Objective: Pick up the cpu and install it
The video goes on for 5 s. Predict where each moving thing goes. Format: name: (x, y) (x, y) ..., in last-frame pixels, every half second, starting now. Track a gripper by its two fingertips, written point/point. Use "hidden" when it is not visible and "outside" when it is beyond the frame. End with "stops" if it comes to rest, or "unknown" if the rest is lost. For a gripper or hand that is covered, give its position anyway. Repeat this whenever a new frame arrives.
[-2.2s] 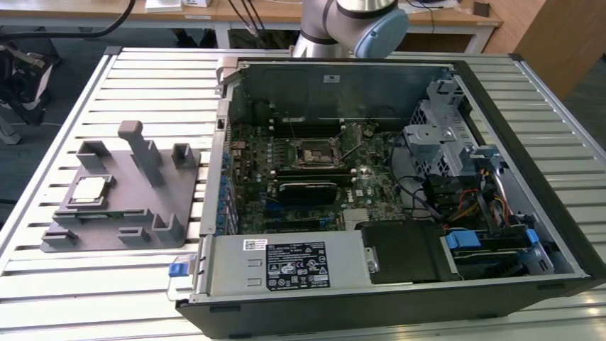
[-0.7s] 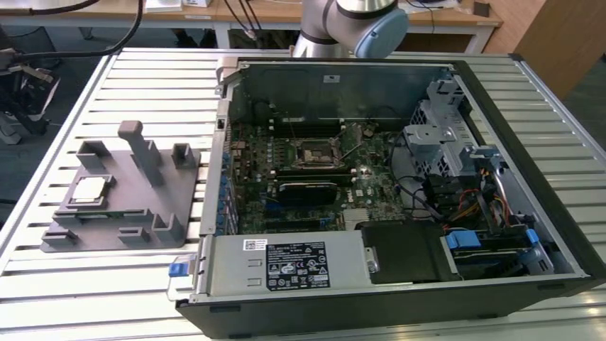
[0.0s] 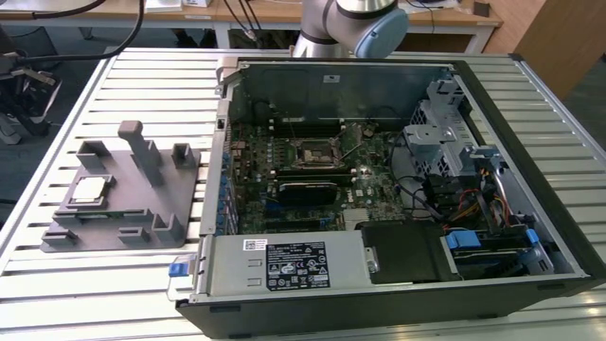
gripper: (51, 139)/(51, 139) (52, 140)/(51, 140) (52, 141)/(52, 141) (53, 142)/(53, 142) (53, 142)/(53, 142) (59, 144)/(49, 144) (69, 148)/(43, 147) (78, 151)/(40, 150) (82, 155)/(40, 153) (85, 158)/(44, 157) (88, 162)/(47, 161)

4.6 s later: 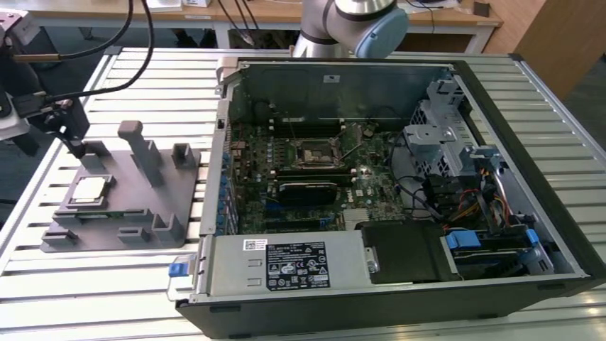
gripper: (85, 159)/(44, 158) (88, 163)/(48, 161) (91, 166)/(51, 165) (93, 169)/(54, 168) (96, 171)/(57, 170) (98, 174)/(60, 173) (101, 177)/(63, 176) (102, 179)/(65, 179) (104, 181)/(67, 181) stops

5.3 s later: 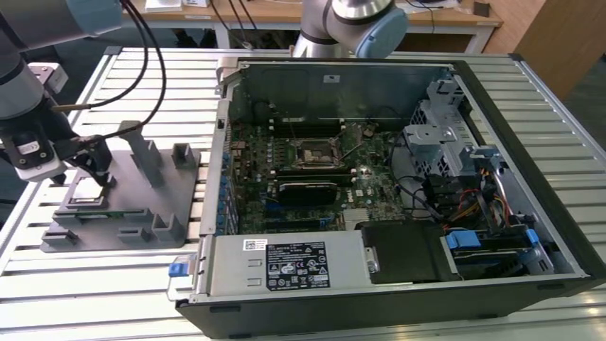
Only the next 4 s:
gripper: (107, 186)/(70, 186) (108, 188)/(72, 188) (109, 190)/(73, 190) (110, 191)/(75, 192) (111, 194)/(76, 195) stops

